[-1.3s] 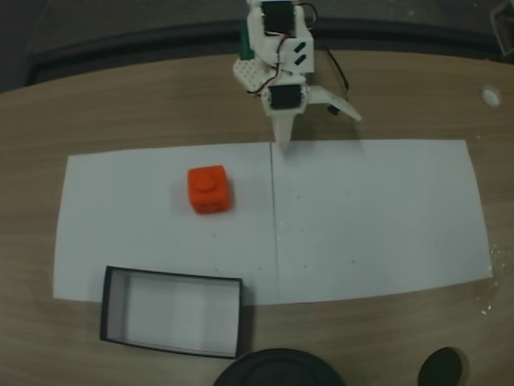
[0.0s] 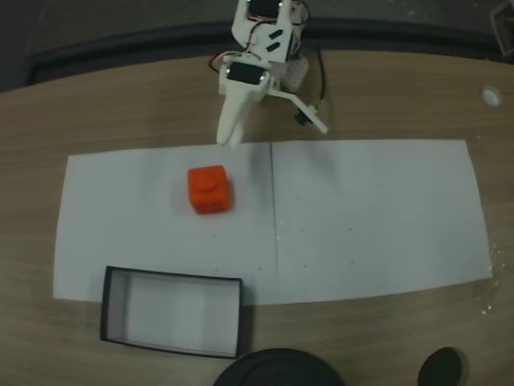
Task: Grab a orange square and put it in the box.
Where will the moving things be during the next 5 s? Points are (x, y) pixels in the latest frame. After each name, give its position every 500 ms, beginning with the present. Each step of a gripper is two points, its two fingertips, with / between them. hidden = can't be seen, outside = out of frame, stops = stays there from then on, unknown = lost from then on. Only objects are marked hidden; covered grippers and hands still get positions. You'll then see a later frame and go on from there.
orange cube: (209, 190) (209, 190) (209, 190) (209, 190) (211, 179) (213, 179) (202, 216) (194, 277) (200, 306) (202, 312) (199, 314)
gripper: (224, 146)/(237, 154) (214, 133)/(236, 132) (217, 158)/(248, 116) (209, 176)/(244, 123) (212, 190)/(231, 145) (208, 201)/(218, 179) (199, 244)/(208, 223) (197, 316)/(206, 290) (184, 330)/(196, 300) (190, 311)/(206, 267) (218, 218)/(219, 215)

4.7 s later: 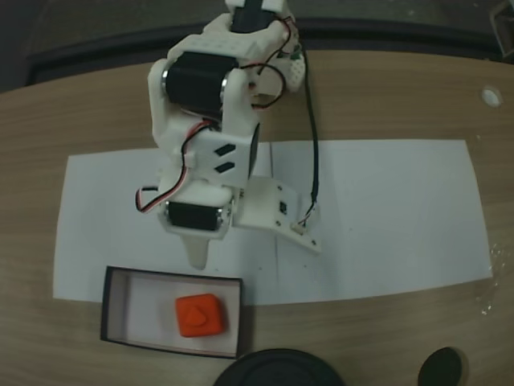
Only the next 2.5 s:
gripper: (195, 287)/(201, 270) (253, 155)/(253, 154) (288, 60)/(288, 61) (287, 57)/(287, 59) (288, 119)/(288, 120) (285, 161)/(284, 161)

